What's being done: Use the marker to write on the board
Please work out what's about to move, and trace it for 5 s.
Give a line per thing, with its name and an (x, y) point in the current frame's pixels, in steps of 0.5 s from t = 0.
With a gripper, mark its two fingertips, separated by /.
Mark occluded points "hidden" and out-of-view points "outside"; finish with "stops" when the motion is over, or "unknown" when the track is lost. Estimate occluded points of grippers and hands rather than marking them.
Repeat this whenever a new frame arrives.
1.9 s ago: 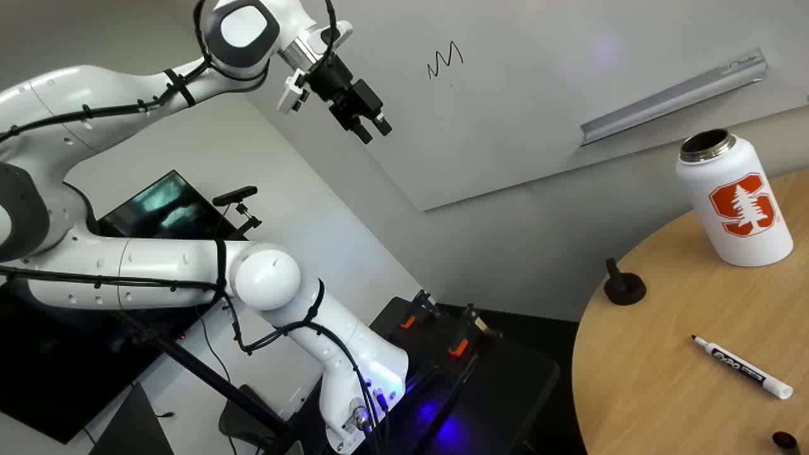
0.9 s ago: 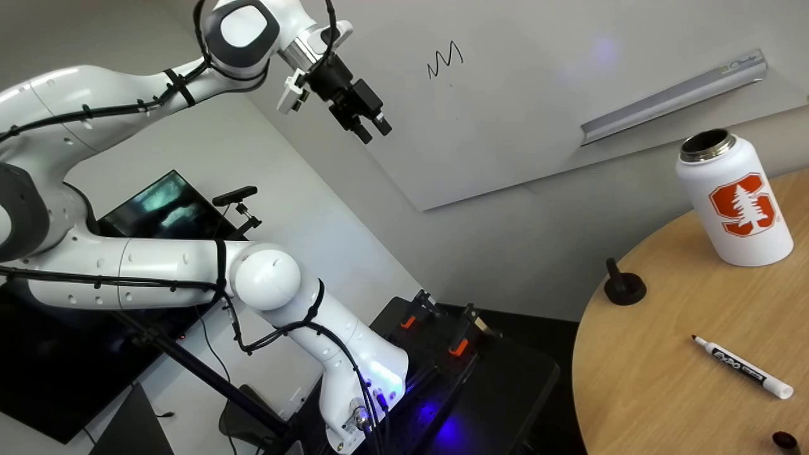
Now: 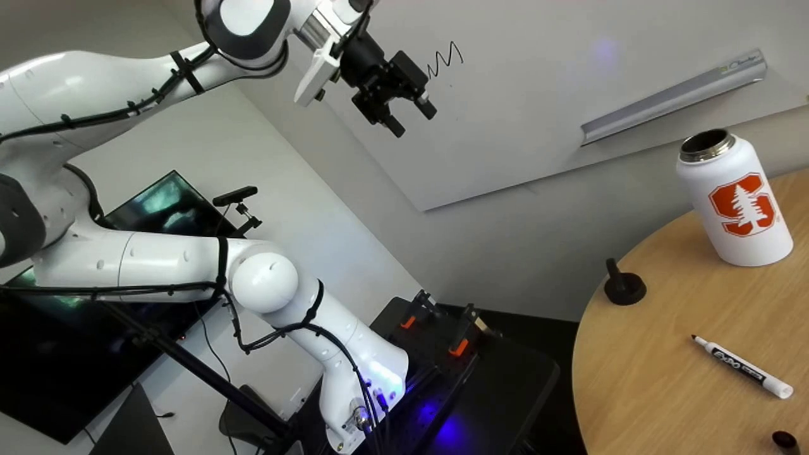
gripper: (433, 115)/(404, 133) (504, 119)/(466, 139) (527, 96)/(487, 128) (611, 156)/(551, 195) (682, 215)/(606, 261) (698, 211)/(620, 260) (687, 225)/(633, 279) (746, 321)/(688, 369) (775, 363)/(711, 403) (798, 368)/(728, 409) (772, 351)/(712, 389)

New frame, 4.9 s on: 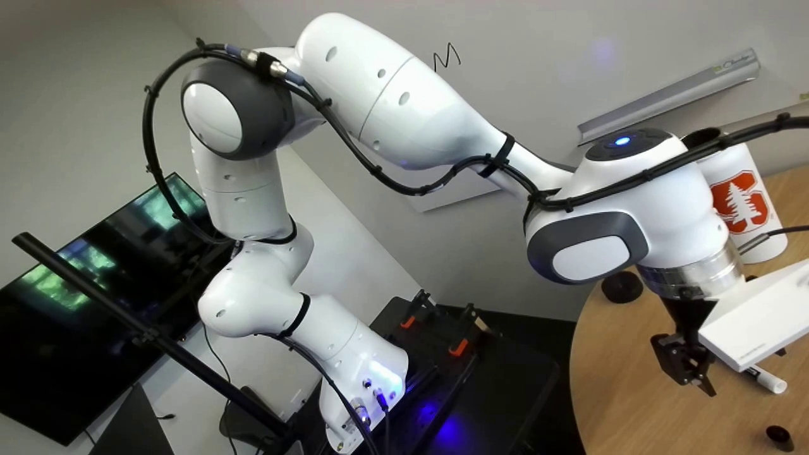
black and white Expo marker: (741, 367) (741, 367) (739, 366) (743, 362) (757, 353) (771, 331) (740, 254) (666, 202) (616, 164) (579, 103) (564, 66)
gripper: (774, 353)/(713, 391) (775, 349)/(716, 387) (793, 350)/(733, 388) (795, 360)/(753, 388) (786, 367)/(773, 376) outside/(801, 358) (783, 261)/(762, 271) (707, 223)/(691, 233) (651, 206)/(637, 214) (597, 105)/(586, 116) (579, 71)/(570, 83)

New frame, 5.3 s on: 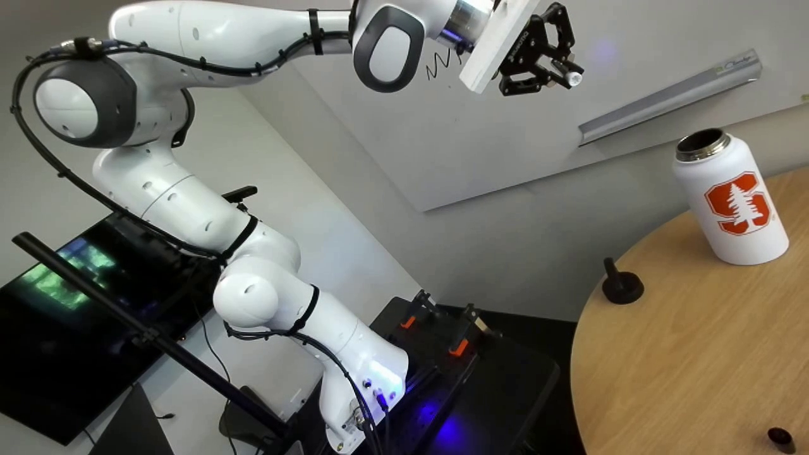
black and white Expo marker: (559, 70) (570, 71) (578, 71) (573, 61) (561, 42) (548, 42) (536, 43) (528, 39) (522, 32) (519, 22) (521, 10)
gripper: (580, 71)/(571, 83) (596, 52)/(587, 65) (609, 62)/(600, 74) (610, 51)/(602, 65) (587, 25)/(580, 39) (563, 27)/(558, 39) (563, 30)/(558, 42) (543, 36)/(538, 47) (544, 31)/(539, 41) (541, 16)/(535, 27) (543, 4)/(537, 16)

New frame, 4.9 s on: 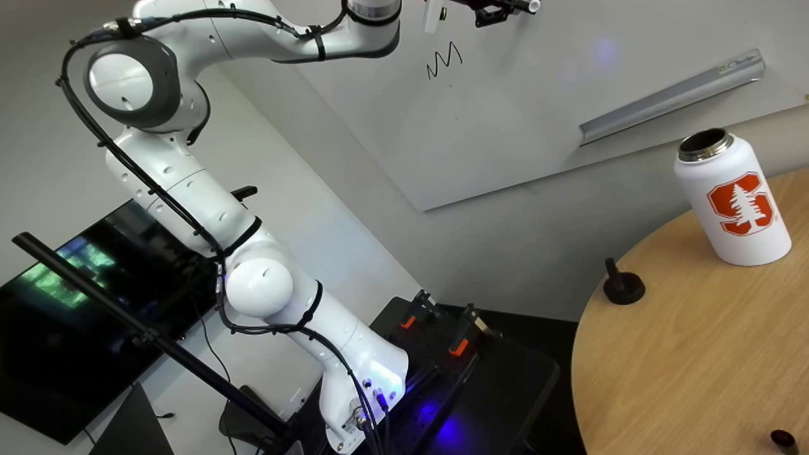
black and white Expo marker: (520, 4) (524, 23) (533, 11) (537, 8) (544, 7) (551, 6) hidden hidden hidden hidden hidden
gripper: outside/(536, 9) (549, 24)/(542, 35) (559, 9)/(552, 21) (563, 5)/(556, 16) outside outside/(568, 8) outside outside outside outside outside

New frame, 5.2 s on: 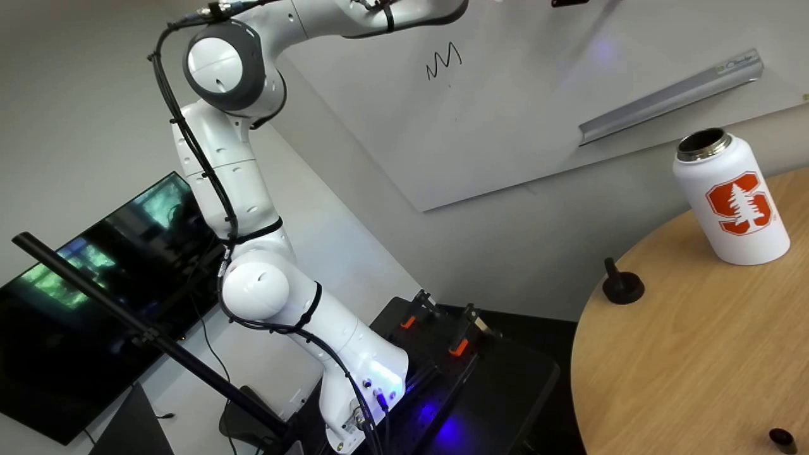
black and white Expo marker: hidden hidden hidden hidden (544, 33) (527, 63) (527, 99) (554, 176) (583, 263) (593, 278) (602, 307)
gripper: outside outside outside outside (574, 24)/(566, 36) (546, 71)/(538, 82) (553, 87)/(545, 98) (588, 179)/(577, 188) (619, 278)/(606, 284) (624, 282)/(611, 288) (628, 315)/(615, 320)

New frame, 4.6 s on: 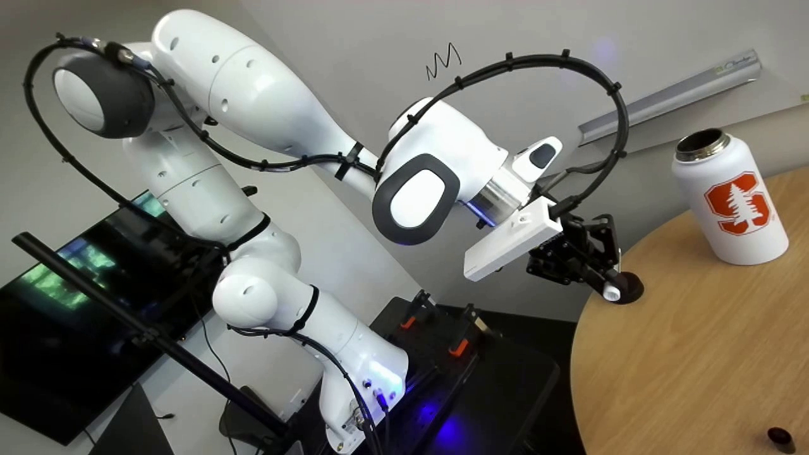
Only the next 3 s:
black and white Expo marker: (593, 278) (605, 315) (639, 348) (669, 376) (689, 393) (710, 405) (726, 407)
gripper: (624, 284)/(611, 290) (631, 325)/(618, 329) (652, 361)/(639, 363) (714, 410)/(697, 410) (750, 402)/(690, 405) (697, 331)/(631, 350) (638, 308)/(579, 326)

